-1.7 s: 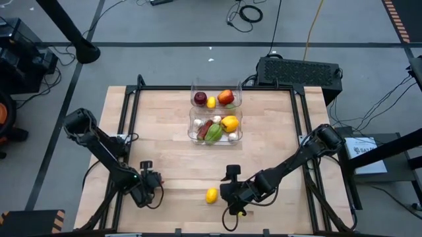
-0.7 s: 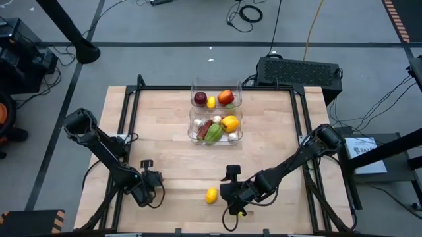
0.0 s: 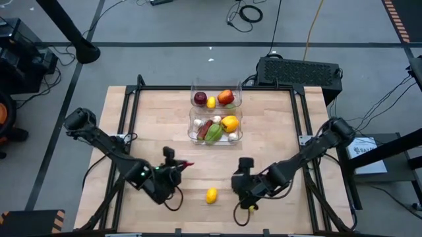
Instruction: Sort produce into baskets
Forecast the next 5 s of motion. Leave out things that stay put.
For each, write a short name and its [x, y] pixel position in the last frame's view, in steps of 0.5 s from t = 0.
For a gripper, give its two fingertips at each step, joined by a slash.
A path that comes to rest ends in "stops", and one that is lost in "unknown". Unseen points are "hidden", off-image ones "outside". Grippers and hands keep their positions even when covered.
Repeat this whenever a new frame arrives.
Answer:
small red chili pepper: [187, 165] [206, 149] [226, 134] [227, 137] stops
yellow lemon: [211, 196] [211, 196] [211, 196] [211, 196] [211, 196] [211, 196] [211, 196] [212, 192] [215, 182] [224, 142] [228, 97]
robot's left gripper: [186, 162]/[186, 165] [219, 136]/[219, 140] [227, 129]/[227, 133] [223, 125]/[225, 132] [203, 136]/[204, 143] [192, 142]/[193, 149] [191, 145]/[191, 153] [190, 143]/[191, 151] [190, 139]/[191, 147] [190, 134]/[191, 142] [189, 134]/[191, 142]
robot's right gripper: [234, 191]/[233, 175] [245, 169]/[248, 153] [247, 167]/[250, 151] [246, 166]/[250, 150] [226, 181]/[227, 165] [210, 201]/[206, 186] [214, 204]/[206, 189] [212, 196]/[206, 186] [214, 192]/[209, 182] [227, 153]/[224, 140] [227, 102]/[231, 90]

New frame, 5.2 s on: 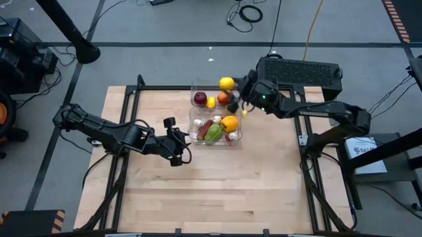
yellow lemon: [227, 84] [218, 76] [214, 83] [208, 91] [204, 92] stops
robot's left gripper: [189, 134]/[191, 142] [189, 133]/[191, 141] [189, 133]/[191, 141] [189, 132]/[191, 140] [199, 128]/[201, 136] [202, 141]/[202, 141] [188, 141]/[188, 142] [177, 143]/[177, 144] [175, 147]/[175, 147] [172, 147]/[172, 147] [171, 144]/[171, 144]
robot's right gripper: [223, 88]/[229, 79] [214, 81]/[220, 73] [218, 87]/[225, 79] [221, 93]/[228, 82] [237, 129]/[240, 115] [247, 148]/[246, 142] [256, 147]/[256, 147] [260, 150]/[260, 150] stops

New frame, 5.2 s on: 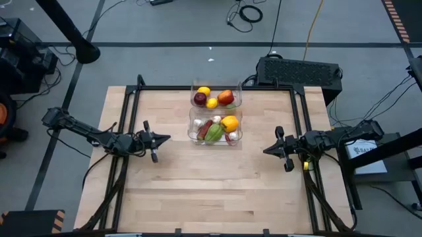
robot's right gripper: [263, 152]/[263, 152] [266, 152]/[266, 152] [266, 152]/[266, 152] [266, 152]/[266, 152] [266, 152]/[266, 152] [266, 150]/[266, 150] [265, 145]/[265, 145] [265, 139]/[265, 139] stops

